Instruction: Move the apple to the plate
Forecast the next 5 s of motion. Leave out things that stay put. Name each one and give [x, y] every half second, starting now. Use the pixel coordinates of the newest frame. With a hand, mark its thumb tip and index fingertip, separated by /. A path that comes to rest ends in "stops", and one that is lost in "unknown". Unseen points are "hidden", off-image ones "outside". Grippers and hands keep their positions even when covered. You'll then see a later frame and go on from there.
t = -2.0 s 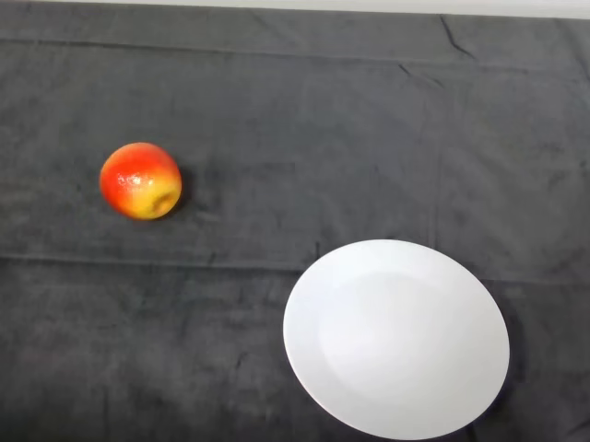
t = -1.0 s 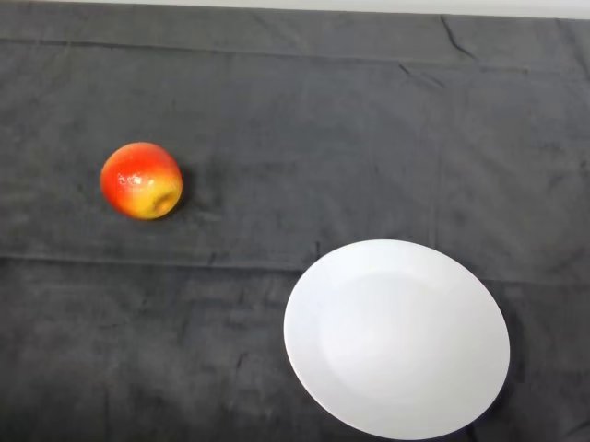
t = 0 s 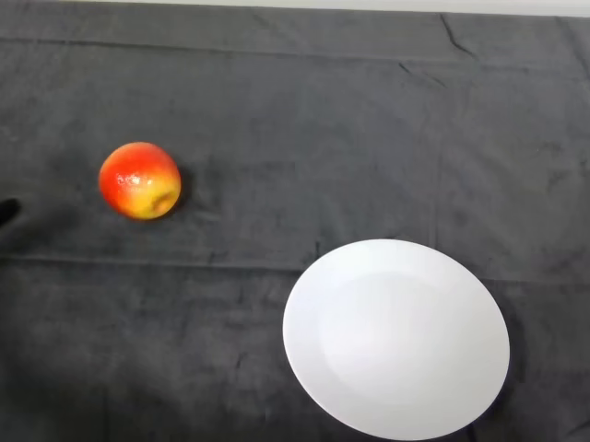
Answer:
red and yellow apple: [140, 180] [139, 180] [139, 180] [147, 180] [156, 173] [148, 177] [150, 177] [155, 182] [159, 181] [164, 158] [218, 132]
black robot hand: [16, 204]/[0, 124] [100, 212]/[9, 124] [146, 239]/[61, 94] [176, 268]/[116, 119] [185, 240]/[126, 94] [183, 228]/[117, 86] [183, 238]/[116, 101] [179, 223]/[172, 139] [181, 221]/[180, 140] [185, 200]/[185, 117] [238, 180]/[242, 86]

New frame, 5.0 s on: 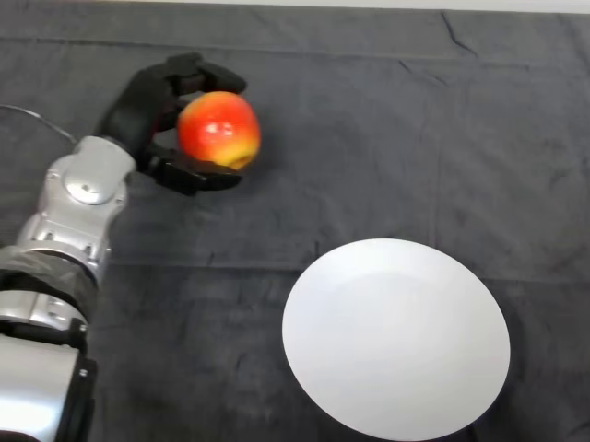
red and yellow apple: [218, 132] [336, 100] [364, 209] [391, 250] [393, 292] [396, 296] [395, 289] [394, 283] stops
black robot hand: [238, 180]/[242, 86] [342, 158]/[380, 47] [362, 264]/[413, 168] [385, 307]/[444, 210] [385, 346]/[447, 259] [391, 351]/[452, 263] [375, 379]/[449, 200] [316, 322]/[363, 139] [286, 284]/[301, 86] [222, 275]/[209, 83] [152, 267]/[101, 87]

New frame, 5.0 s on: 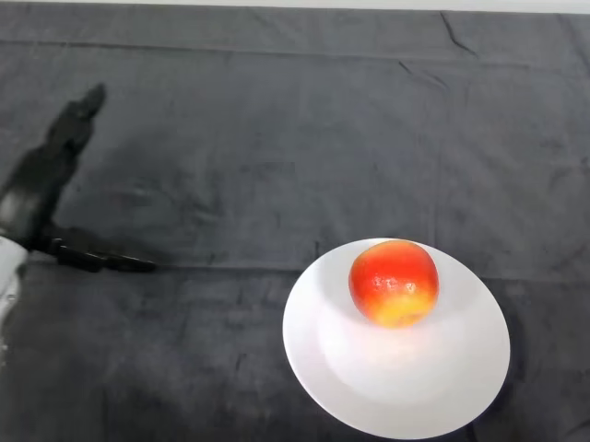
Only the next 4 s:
black robot hand: [152, 267]/[101, 87] [81, 233]/[0, 101] [3, 202]/[0, 115] outside outside outside outside outside outside

